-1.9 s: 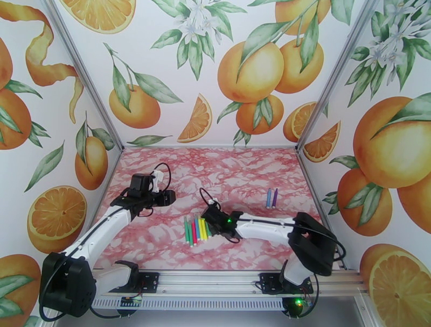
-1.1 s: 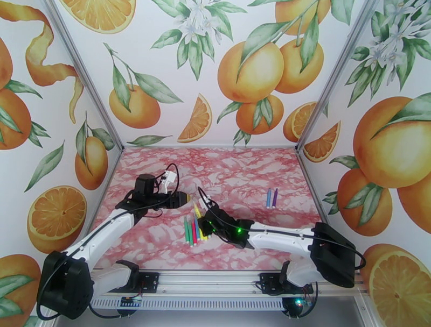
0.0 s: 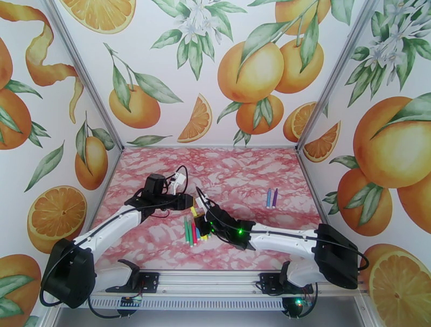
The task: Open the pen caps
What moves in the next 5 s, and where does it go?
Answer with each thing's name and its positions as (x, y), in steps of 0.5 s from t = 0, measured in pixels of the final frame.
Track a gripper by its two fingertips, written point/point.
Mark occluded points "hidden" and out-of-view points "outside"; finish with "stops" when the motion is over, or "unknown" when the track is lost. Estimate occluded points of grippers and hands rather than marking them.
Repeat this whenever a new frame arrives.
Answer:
yellow pen: (195, 214) (195, 213) (196, 213) (196, 213) (199, 215) (210, 220) (228, 209) (253, 198) hidden hidden hidden
left gripper: (195, 199)/(193, 205) (194, 198)/(192, 204) (195, 198)/(193, 203) (194, 200)/(194, 202) (194, 196)/(193, 199) (187, 185)/(187, 189) (182, 187)/(182, 191) (173, 191)/(172, 194) (167, 191)/(166, 194) (163, 191)/(163, 194) (163, 191)/(162, 195)
right gripper: (195, 218)/(199, 217) (195, 218)/(199, 216) (195, 217)/(199, 215) (195, 217)/(199, 215) (199, 219)/(203, 217) (209, 225)/(214, 222) (226, 214)/(231, 212) (252, 201)/(256, 200) (255, 199)/(259, 199) (258, 198)/(262, 198) (260, 198)/(264, 198)

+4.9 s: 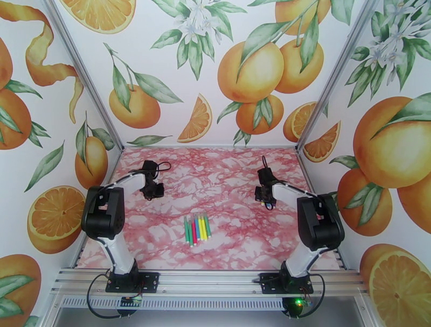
left gripper: (163, 191)/(162, 194) (162, 192)/(162, 195) (163, 190)/(161, 196) (165, 187)/(163, 193) (167, 185)/(166, 191) (171, 192)/(169, 198) (172, 194)/(171, 200) stops
right gripper: (260, 198)/(264, 198) (260, 198)/(264, 198) (257, 198)/(265, 198) (251, 196)/(259, 195) (242, 196)/(249, 196) (220, 210)/(226, 208) (207, 222)/(213, 220) (204, 226)/(211, 224) stops

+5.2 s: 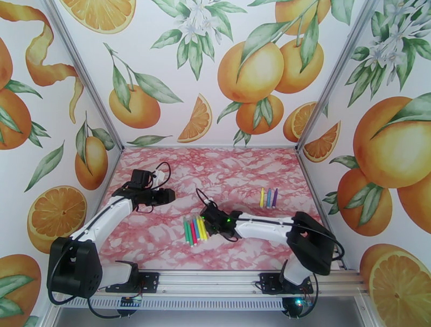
green pen: hidden (201, 214) (198, 211) (196, 209) (196, 209) (195, 208) (195, 208) (195, 208) (196, 209) stops
clear cap of green pen: hidden (197, 205) (194, 201) stops
left gripper: (175, 193)/(174, 199) (185, 191)/(184, 197) (190, 192)/(189, 198) (193, 194)/(192, 200) (195, 194)/(193, 200) (194, 194)/(193, 200) (194, 194)/(192, 200) (194, 195)/(192, 200) stops
right gripper: (205, 227)/(209, 225) (201, 219)/(205, 217) (197, 216)/(201, 214) (196, 214)/(200, 212) (195, 213)/(199, 211) (194, 212)/(198, 210) (193, 211)/(197, 210) (193, 211)/(197, 210) (195, 212)/(199, 210) (197, 213)/(201, 211) (199, 214)/(202, 211)

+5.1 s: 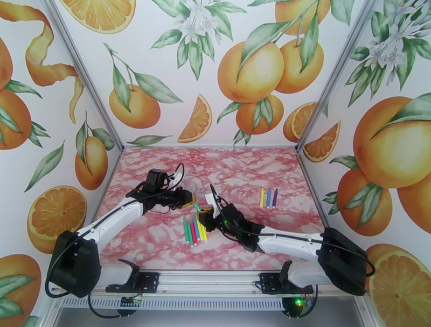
left gripper: (195, 198)/(194, 201) (190, 191)/(190, 195) (186, 184)/(186, 189) (184, 181)/(184, 187) (193, 190)/(192, 196) (195, 192)/(195, 198) (196, 191)/(195, 197) (197, 190)/(196, 196) (197, 192)/(195, 196) (197, 194)/(195, 197) (189, 190)/(188, 193)

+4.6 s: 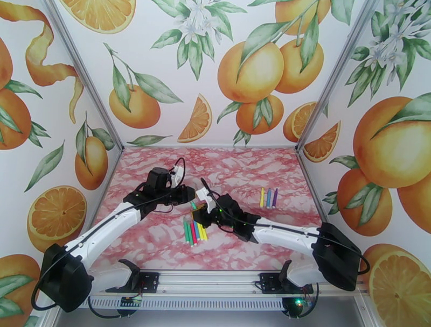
green pen: (195, 208) (204, 212) (213, 216) (233, 203) hidden (254, 197) (254, 198) hidden hidden hidden (255, 198)
left gripper: (197, 194)/(195, 197) (188, 189)/(187, 192) (178, 184)/(178, 187) (177, 188)/(177, 191) (175, 191)/(174, 194) (172, 192)/(172, 196) (171, 192)/(170, 197) (171, 191)/(170, 196) (172, 187)/(170, 193) (172, 184)/(171, 190) (175, 194)/(173, 201)
right gripper: (195, 212)/(199, 210) (203, 215)/(207, 213) (211, 217)/(215, 215) (231, 205)/(235, 203) (244, 199)/(248, 198) (249, 198)/(253, 198) (251, 198)/(256, 198) (247, 199)/(253, 198) (240, 199)/(247, 198) (233, 200)/(240, 198) (217, 215)/(224, 213)

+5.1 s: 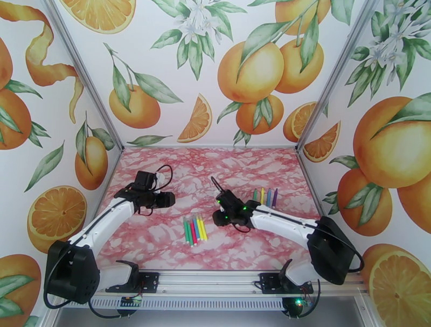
yellow pen: (203, 227) (203, 227) (203, 227) (203, 227) (205, 226) (204, 225) (203, 219) (201, 213) (198, 210) stops
left gripper: (175, 197)/(174, 203) (176, 197)/(174, 203) (175, 198)/(174, 204) (175, 198)/(174, 204) (174, 197)/(174, 203) (176, 196)/(175, 203) (181, 193)/(180, 199) (187, 191)/(186, 197) (193, 193)/(191, 199) (197, 194)/(195, 200) (197, 195)/(195, 201)
right gripper: (213, 219)/(220, 217) (203, 230)/(209, 228) (199, 229)/(206, 227) (199, 229)/(206, 227) (203, 229)/(207, 227) (203, 228)/(207, 226) (202, 223)/(206, 221) (201, 218)/(205, 216) (198, 215)/(202, 213) (196, 213)/(200, 211) (195, 212)/(199, 210)

